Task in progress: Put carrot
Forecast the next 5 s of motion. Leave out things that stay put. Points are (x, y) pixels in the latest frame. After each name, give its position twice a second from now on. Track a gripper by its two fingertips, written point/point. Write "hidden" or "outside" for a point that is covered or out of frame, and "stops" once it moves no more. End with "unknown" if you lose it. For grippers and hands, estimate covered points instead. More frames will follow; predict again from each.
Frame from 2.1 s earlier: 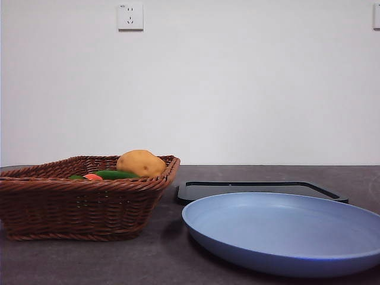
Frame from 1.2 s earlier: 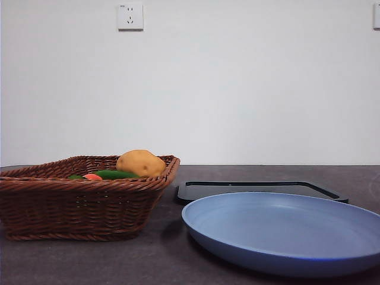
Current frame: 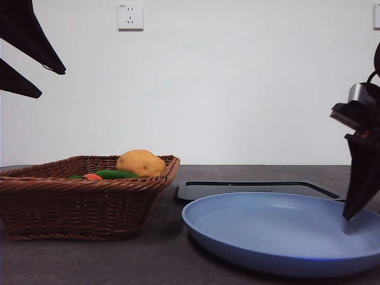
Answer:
toy carrot with green leaves: (82, 184) (82, 184) (82, 184) (78, 183) (68, 179) (179, 9) (242, 44) (263, 112) (289, 165) (272, 155) (254, 174)
blue plate: (288, 233) (293, 215) (294, 147) (294, 147) (294, 147) (294, 144) (295, 143) (299, 148) (296, 178) (271, 166) (254, 182)
left gripper: (40, 95)/(65, 72) (53, 99)/(82, 70) (65, 155)/(105, 142) (58, 190)/(102, 184) (66, 185)/(96, 185) (175, 6)/(194, 2) (237, 40)/(261, 42) (259, 106)/(288, 110) (245, 88)/(273, 75) outside outside
right gripper: (346, 219)/(379, 229) (379, 207)/(379, 211) outside outside outside (379, 139)/(379, 145) (377, 138)/(379, 143) (379, 139)/(379, 145) (375, 169)/(376, 173) (326, 160)/(335, 163) (295, 176)/(310, 181)

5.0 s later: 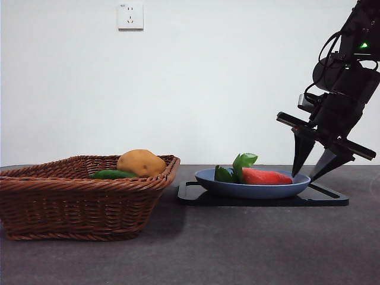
right gripper: (293, 176)/(309, 182) (301, 114)/(316, 120) (306, 16)/(311, 15) outside (346, 22)/(349, 27) stops

